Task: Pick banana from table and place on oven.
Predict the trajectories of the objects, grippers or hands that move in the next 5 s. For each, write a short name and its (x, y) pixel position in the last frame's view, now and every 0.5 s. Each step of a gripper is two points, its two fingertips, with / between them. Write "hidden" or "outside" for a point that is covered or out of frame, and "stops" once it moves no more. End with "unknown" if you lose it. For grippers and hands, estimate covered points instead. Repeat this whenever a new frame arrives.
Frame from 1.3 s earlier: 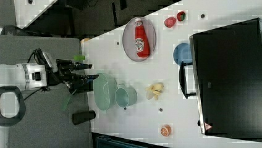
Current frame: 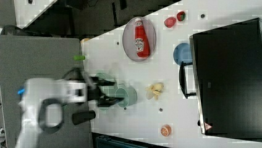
plush peeled banana: (155, 90) (155, 90) (155, 90) (156, 88) (156, 86) (130, 82) (119, 78) (129, 75) (160, 79) (196, 85) (218, 88)
black robot gripper: (115, 83)/(124, 99) (130, 79)/(139, 93) (141, 77)/(149, 89) (147, 81)/(153, 90) (153, 85)/(156, 91) (127, 80)/(130, 86) (114, 76)/(117, 84) (123, 73)/(126, 83) (153, 75)/(159, 86) (188, 78)/(197, 90) (188, 80)/(200, 94)

